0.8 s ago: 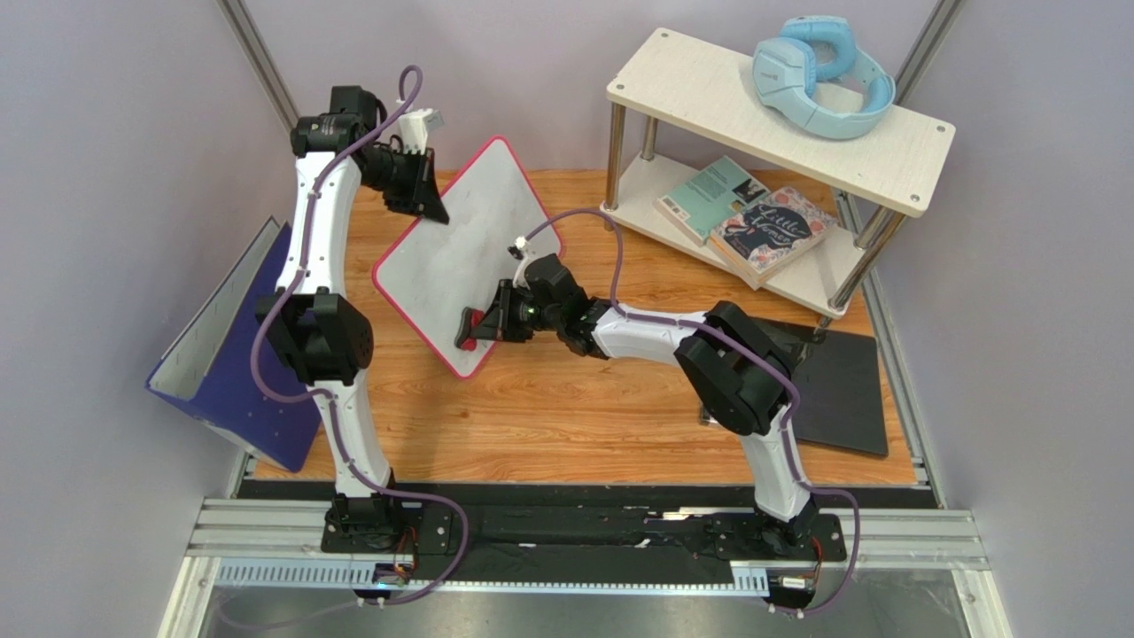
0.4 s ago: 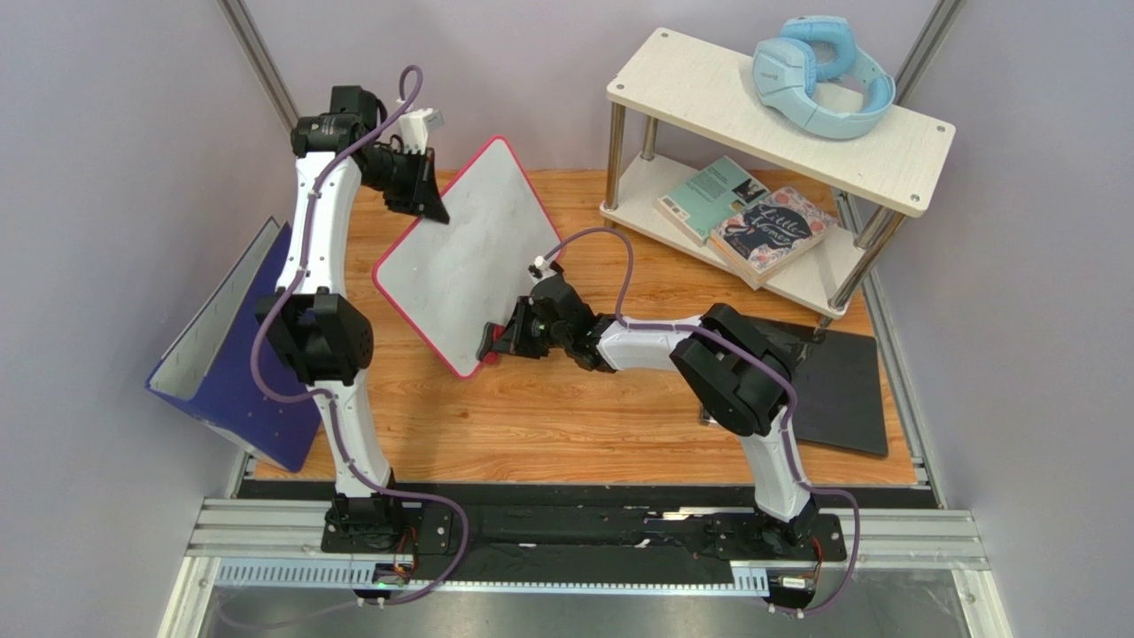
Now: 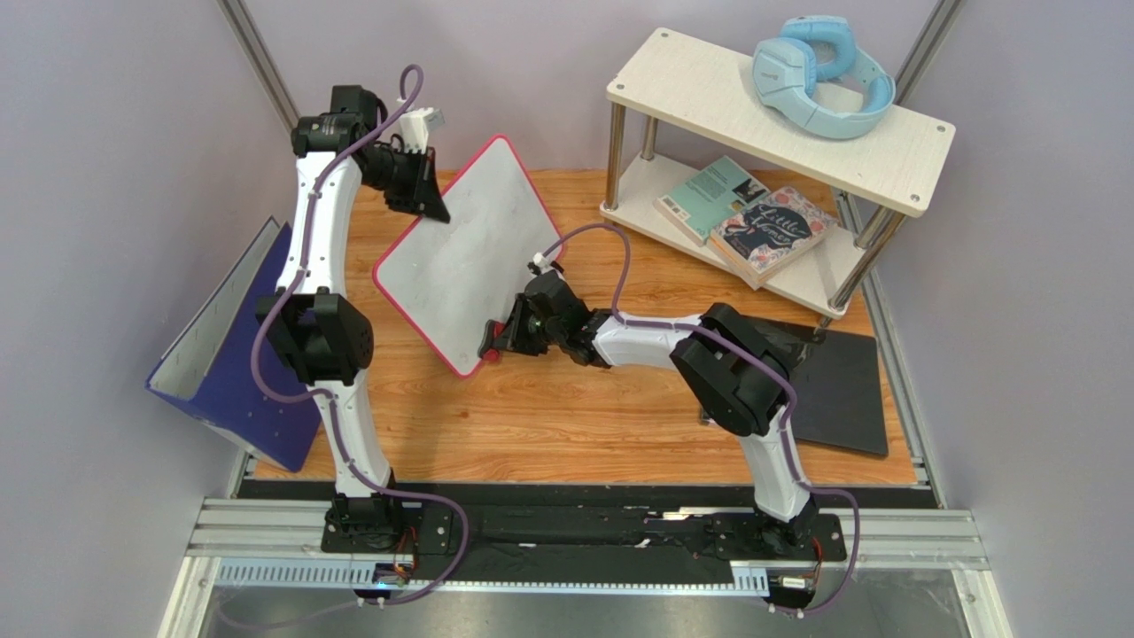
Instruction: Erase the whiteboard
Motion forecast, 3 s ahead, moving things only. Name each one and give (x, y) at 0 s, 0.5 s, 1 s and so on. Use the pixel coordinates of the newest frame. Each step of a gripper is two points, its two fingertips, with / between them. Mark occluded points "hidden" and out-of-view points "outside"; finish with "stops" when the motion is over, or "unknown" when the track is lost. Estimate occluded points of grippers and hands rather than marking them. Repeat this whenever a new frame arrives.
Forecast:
red and black eraser: (491, 342) (515, 296) (579, 268) (603, 294) (592, 316) (589, 326) (590, 331)
robot's left gripper: (448, 219)/(448, 219) (450, 214)/(450, 214) (447, 213)/(447, 213) (444, 211)/(444, 211) (417, 227)/(433, 228) (413, 233)/(440, 238) (394, 199)/(428, 211)
robot's right gripper: (496, 341)/(496, 341) (505, 306)/(505, 306) (589, 256)/(589, 256) (607, 308)/(607, 308) (594, 320)/(594, 320) (588, 329)/(601, 334) (583, 326)/(613, 338)

